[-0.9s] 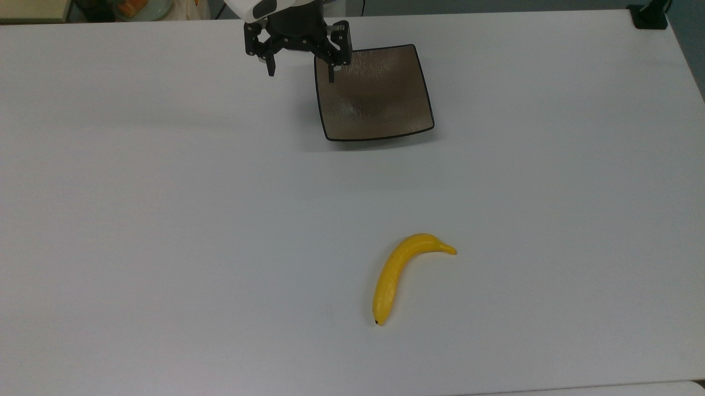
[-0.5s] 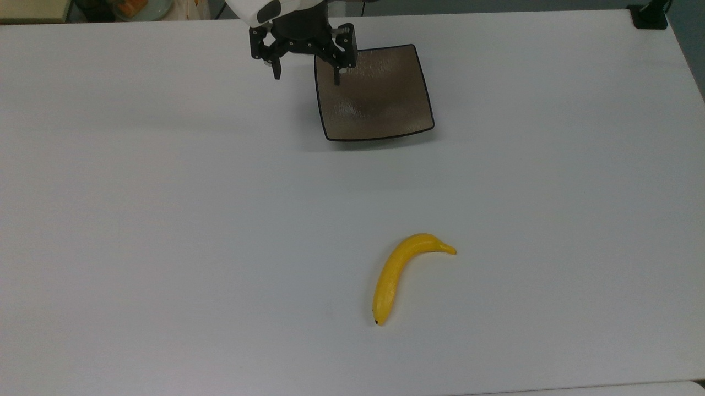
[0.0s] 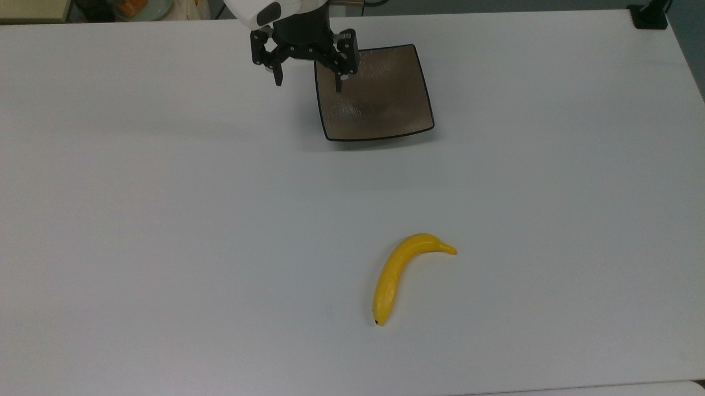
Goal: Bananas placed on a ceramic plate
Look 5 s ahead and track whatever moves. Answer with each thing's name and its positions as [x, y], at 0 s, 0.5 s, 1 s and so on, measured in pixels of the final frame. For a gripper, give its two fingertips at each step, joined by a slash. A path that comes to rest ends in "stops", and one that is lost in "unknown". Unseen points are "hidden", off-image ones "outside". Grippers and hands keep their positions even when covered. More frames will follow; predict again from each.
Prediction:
yellow banana: [398, 262] [398, 262] [398, 262] [398, 262] [398, 262] [392, 259] [385, 256] [367, 211] [352, 138] [347, 91] [372, 91]
gripper: [283, 83]/[337, 89] [303, 127]/[354, 140] [332, 178]/[379, 196] [370, 226]/[413, 248] [376, 249]/[413, 269] [386, 263]/[400, 270] [377, 263]/[392, 270] [358, 216]/[375, 222] [342, 140]/[360, 142] [329, 86]/[347, 87] [312, 73]/[359, 76]

